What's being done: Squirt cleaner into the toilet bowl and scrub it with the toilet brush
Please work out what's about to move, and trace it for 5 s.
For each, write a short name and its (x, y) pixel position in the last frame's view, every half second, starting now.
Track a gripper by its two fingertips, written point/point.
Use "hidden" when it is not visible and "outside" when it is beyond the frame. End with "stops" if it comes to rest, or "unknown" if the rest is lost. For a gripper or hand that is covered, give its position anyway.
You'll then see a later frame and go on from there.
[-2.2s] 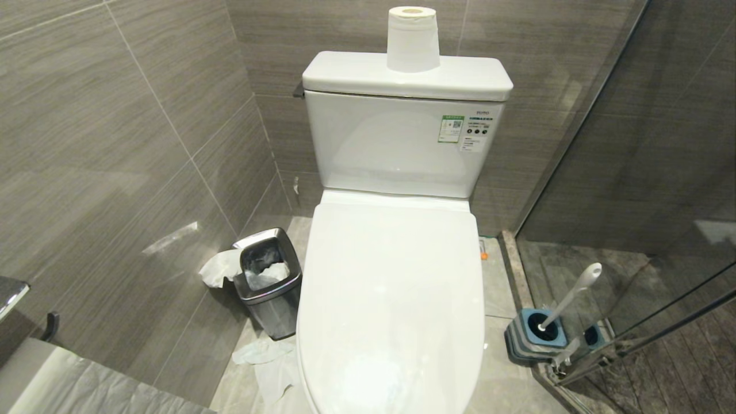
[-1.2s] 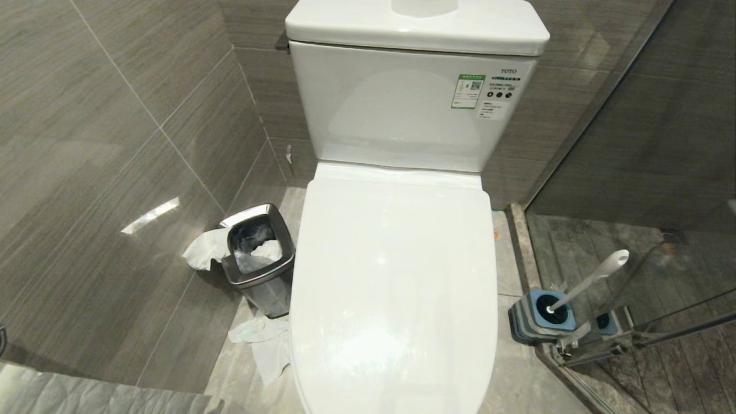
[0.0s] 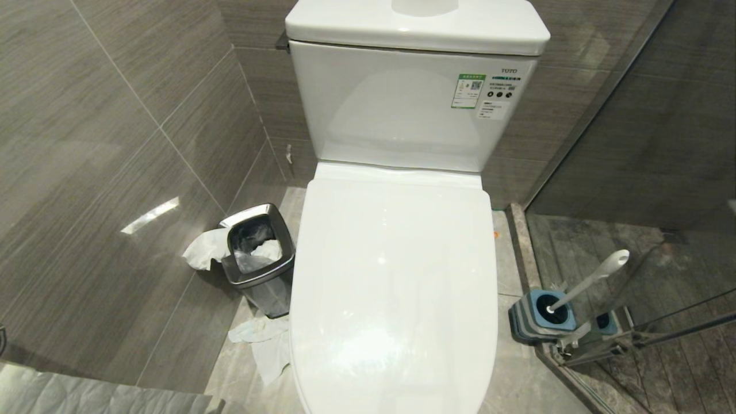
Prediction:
robot's left gripper: outside outside outside (54, 255)/(57, 256) (135, 230)/(137, 230) (197, 224)/(198, 225) (237, 242)/(238, 242) (265, 268)/(266, 268) (274, 284)/(274, 284) (266, 292)/(267, 291) (245, 311)/(245, 310)

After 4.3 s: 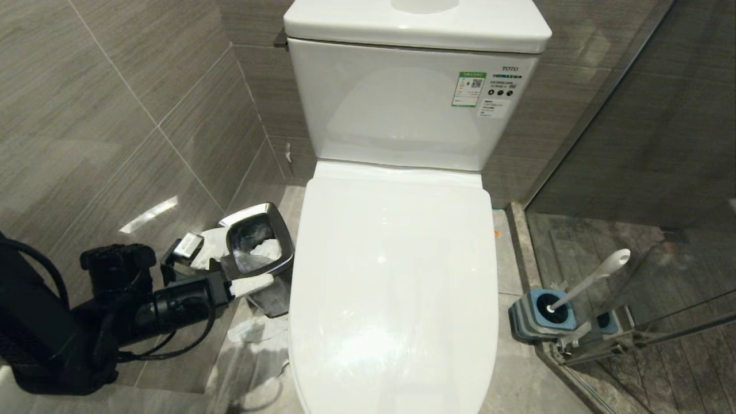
robot's left gripper: (270, 281)/(270, 281) (252, 305)/(252, 304) (246, 328)/(245, 328) (259, 359)/(258, 360) (266, 378)/(265, 379) (274, 382)/(272, 385) (279, 387)/(277, 390) (281, 385)/(280, 389) (289, 381)/(290, 387) (293, 380)/(298, 388) (298, 373)/(311, 383)

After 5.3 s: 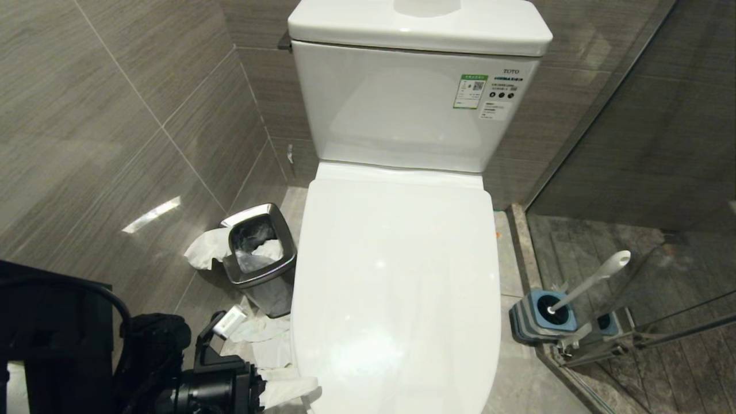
white toilet lid and seat: (397, 304) (396, 304) (396, 304) (397, 305) (398, 306) (399, 307) (400, 307) (403, 306) (406, 293) (409, 269) (413, 244)
robot's left gripper: (306, 375)/(321, 387) (317, 387)/(331, 393) (327, 389)/(340, 398) (336, 372)/(347, 381) (334, 364)/(343, 371) (328, 363)/(330, 371) (325, 360)/(323, 377) (344, 351)/(349, 372) (344, 342)/(347, 370) (339, 307)/(333, 340) (336, 274)/(328, 318)

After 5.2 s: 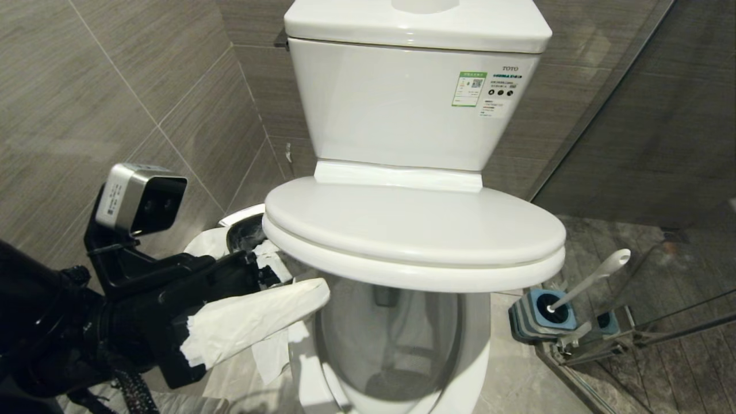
white toilet lid and seat: (414, 235) (418, 174) (422, 114) (420, 89) (417, 79) stops
robot's left gripper: (335, 245)/(326, 290) (338, 193)/(345, 239) (342, 122)/(362, 145) (330, 74)/(358, 91) (328, 56)/(365, 60) (330, 55)/(371, 57) (334, 80)/(375, 89) (332, 99)/(372, 112) (330, 115)/(369, 130) (324, 103)/(363, 114) (295, 107)/(331, 105)

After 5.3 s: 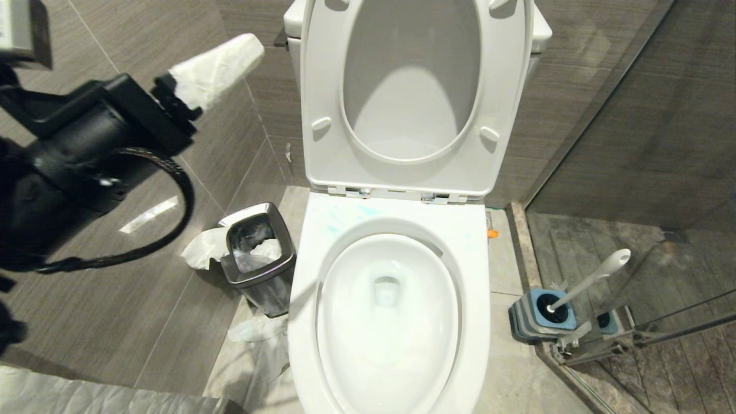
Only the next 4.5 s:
robot's left gripper: (230, 75)/(262, 48) (21, 75)/(7, 27) outside outside stops

